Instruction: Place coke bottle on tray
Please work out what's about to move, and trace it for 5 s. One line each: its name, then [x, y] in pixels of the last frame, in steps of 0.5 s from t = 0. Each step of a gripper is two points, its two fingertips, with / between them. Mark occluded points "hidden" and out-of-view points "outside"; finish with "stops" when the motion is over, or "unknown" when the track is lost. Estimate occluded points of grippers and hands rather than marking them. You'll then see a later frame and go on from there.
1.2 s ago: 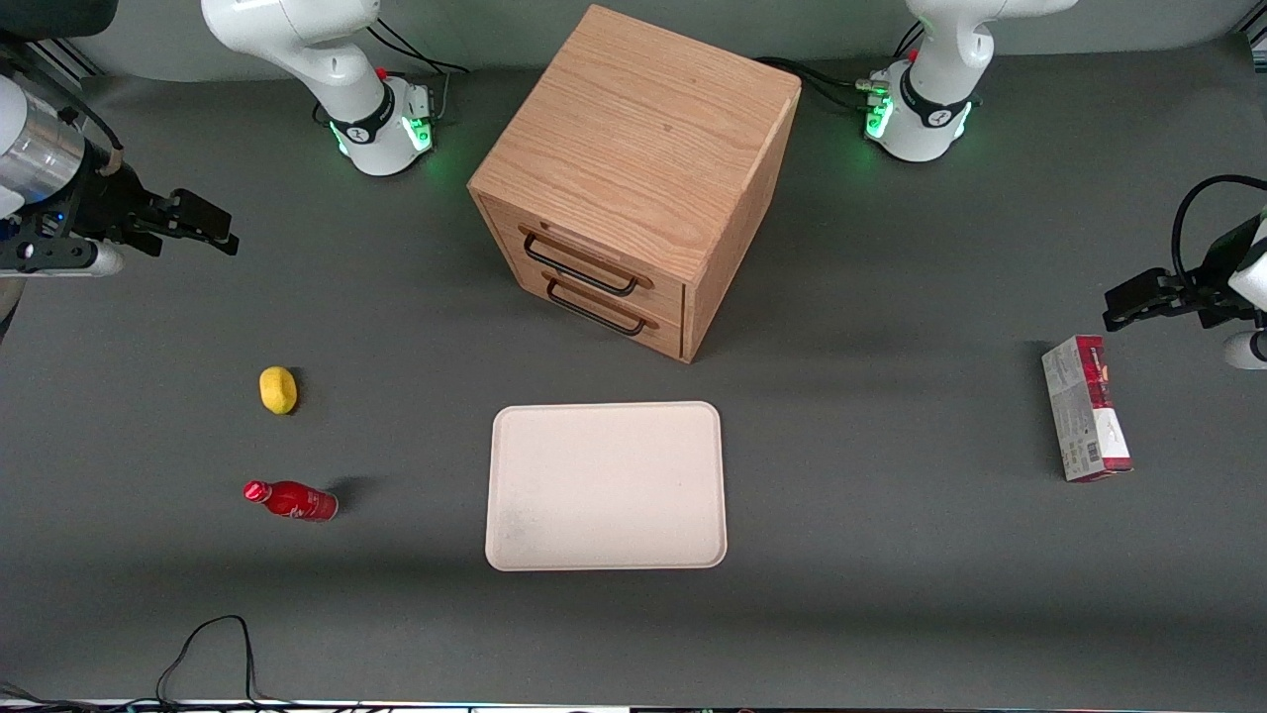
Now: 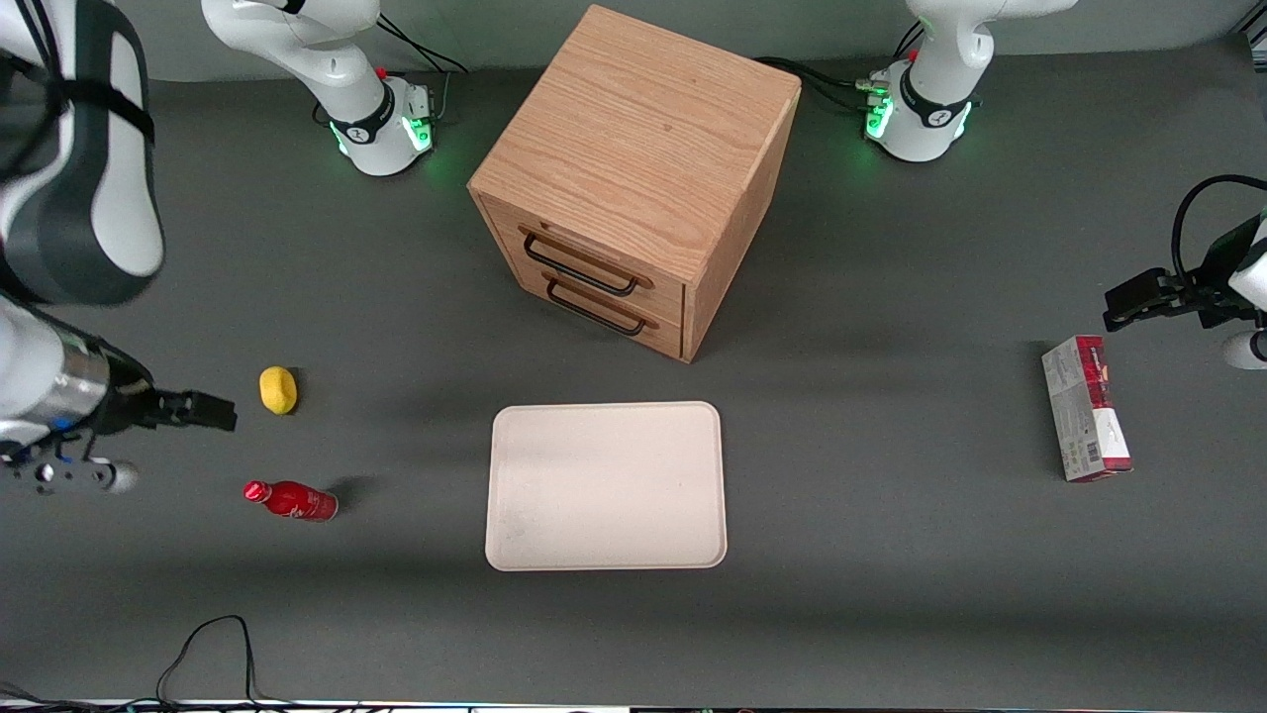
red coke bottle: [293, 501] [293, 501] [293, 501] [293, 501] [289, 508] [263, 499] [288, 475] [418, 457] [489, 495] [515, 523] [521, 527]
gripper: [160, 420]/[231, 423] [206, 481]/[271, 481] [230, 488]/[289, 488] [247, 491]/[293, 491] [261, 497]/[280, 497] [229, 493]/[251, 492] [218, 464]/[243, 459] [407, 438]/[432, 432] [457, 481]/[480, 475] [495, 519]/[515, 513] [484, 523]/[528, 511]

